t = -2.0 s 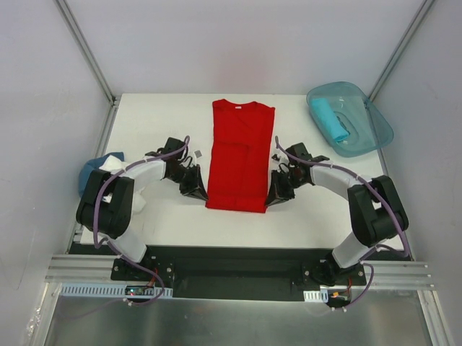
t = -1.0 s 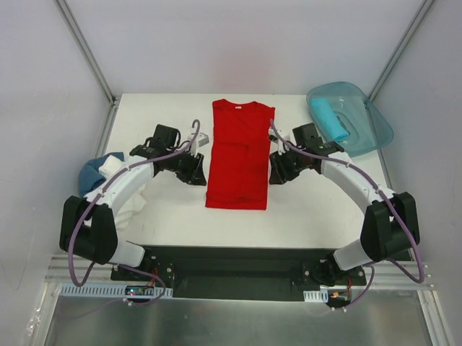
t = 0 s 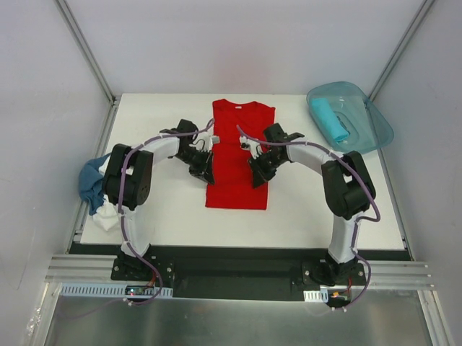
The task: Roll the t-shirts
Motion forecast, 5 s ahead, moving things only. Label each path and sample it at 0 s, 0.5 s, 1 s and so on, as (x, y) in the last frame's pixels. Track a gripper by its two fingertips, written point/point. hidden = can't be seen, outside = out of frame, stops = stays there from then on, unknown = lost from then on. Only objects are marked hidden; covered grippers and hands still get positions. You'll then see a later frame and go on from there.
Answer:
robot's left gripper: (214, 182)/(214, 182) (211, 187)/(215, 199) (216, 194)/(215, 210) (217, 205)/(217, 206) (223, 205)/(223, 205) (223, 198)/(223, 199) (223, 198)/(224, 199) (219, 195)/(220, 197) (209, 192)/(214, 217) (217, 193)/(219, 213) (220, 196)/(221, 208)
robot's right gripper: (253, 187)/(253, 186) (263, 168)/(271, 162) (278, 169)/(290, 162) (282, 188)/(294, 174) (259, 213)/(263, 192) (252, 218)/(255, 196) (252, 215)/(254, 194) (254, 205)/(254, 204) stops

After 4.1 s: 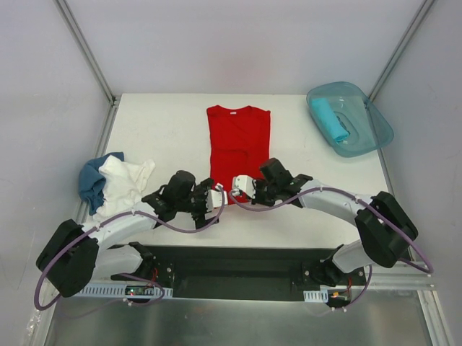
red t-shirt: (240, 155) (240, 156) (240, 158) (240, 163) (240, 166) (239, 166) (238, 164) (237, 161) stops
robot's left gripper: (213, 194)/(217, 220) (217, 195)/(218, 213) (222, 200)/(222, 206) (222, 211)/(222, 212) (221, 203)/(221, 204) (218, 200)/(218, 201) (214, 199)/(215, 200) (202, 191)/(205, 195) (207, 189)/(209, 206) (217, 195)/(216, 203) (220, 201)/(220, 202)
robot's right gripper: (254, 201)/(254, 200) (255, 203)/(255, 202) (255, 203)/(255, 202) (260, 210)/(260, 210) (261, 207)/(261, 206) (258, 203)/(258, 202) (255, 195)/(254, 194) (252, 193)/(252, 193) (251, 193)/(251, 193) (250, 194)/(251, 193) (277, 161)/(287, 148)

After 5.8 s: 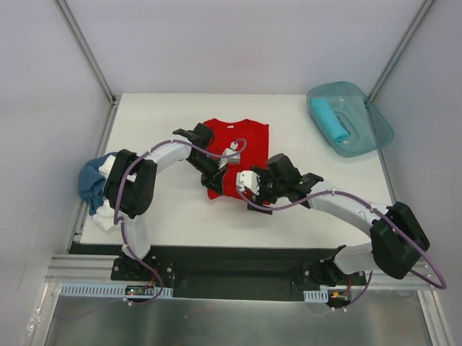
robot's left gripper: (224, 192)/(224, 193) (223, 189)/(223, 190) (221, 193)/(221, 194) (214, 193)/(214, 196) (209, 186)/(210, 198) (219, 189)/(218, 203) (221, 189)/(219, 199) (220, 189)/(220, 190) stops
robot's right gripper: (253, 208)/(255, 183) (251, 209)/(252, 187) (256, 198)/(256, 197) (261, 205)/(261, 204) (259, 201)/(259, 200) (252, 196)/(252, 195) (251, 196)/(252, 195) (271, 175)/(277, 167) (260, 190)/(264, 168) (253, 198)/(253, 176) (249, 200)/(248, 188)

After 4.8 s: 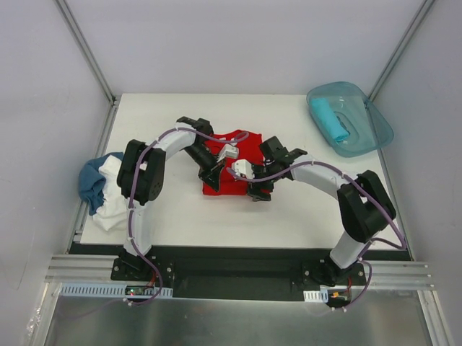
red t-shirt: (235, 164) (233, 167) (232, 171) (232, 175) (232, 178) (232, 178) (234, 178) (235, 177) (233, 177) stops
robot's left gripper: (219, 189)/(219, 190) (216, 189)/(216, 190) (215, 197)/(215, 198) (213, 200)/(213, 200) (194, 190)/(197, 190) (204, 194)/(206, 210) (211, 194)/(211, 210) (213, 192)/(213, 196) (214, 202)/(213, 203) stops
robot's right gripper: (253, 200)/(251, 183) (247, 196)/(247, 191) (252, 202)/(251, 201) (250, 204)/(250, 203) (246, 200)/(246, 200) (245, 201)/(246, 200) (245, 201)/(246, 200) (245, 202)/(246, 200) (280, 170)/(288, 159) (265, 216)/(265, 192) (253, 211)/(250, 187)

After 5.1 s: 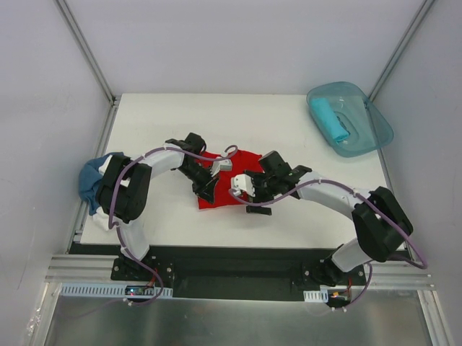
red t-shirt: (231, 179) (232, 184) (232, 188) (227, 188) (224, 185) (224, 186) (225, 186) (227, 183) (230, 185) (228, 190) (226, 192)
robot's left gripper: (214, 201)/(214, 202) (212, 201)/(213, 202) (213, 202)/(214, 202) (207, 198)/(208, 198) (192, 185)/(195, 189) (198, 196)/(199, 211) (204, 196)/(204, 211) (205, 198)/(205, 201) (208, 205)/(208, 207) (211, 209)/(211, 210) (211, 211)/(211, 212)
robot's right gripper: (252, 212)/(250, 189) (248, 201)/(247, 197) (255, 207)/(253, 205) (247, 199)/(247, 197) (243, 197)/(244, 196) (244, 201)/(245, 199) (244, 201)/(245, 200) (244, 201)/(245, 199) (262, 176)/(266, 166) (263, 200)/(264, 174) (258, 215)/(253, 191)

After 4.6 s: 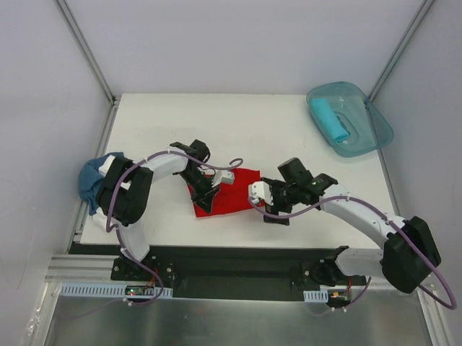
red t-shirt: (227, 191) (225, 192) (228, 196) (232, 200) (235, 206) (233, 203) (233, 195) stops
robot's left gripper: (211, 211)/(211, 212) (211, 211)/(211, 212) (211, 210)/(211, 211) (208, 208)/(208, 208) (209, 213)/(209, 213) (205, 206)/(206, 206) (188, 181)/(192, 186) (203, 186)/(204, 204) (212, 192)/(209, 208) (212, 193)/(212, 196) (211, 198)/(211, 201)
robot's right gripper: (268, 221)/(266, 196) (256, 216)/(250, 192) (249, 212)/(245, 195) (253, 204)/(252, 201) (256, 216)/(255, 214) (251, 209)/(251, 208) (251, 199)/(251, 199) (250, 200)/(251, 199) (250, 200)/(251, 199) (248, 199)/(252, 198) (279, 169)/(291, 150)

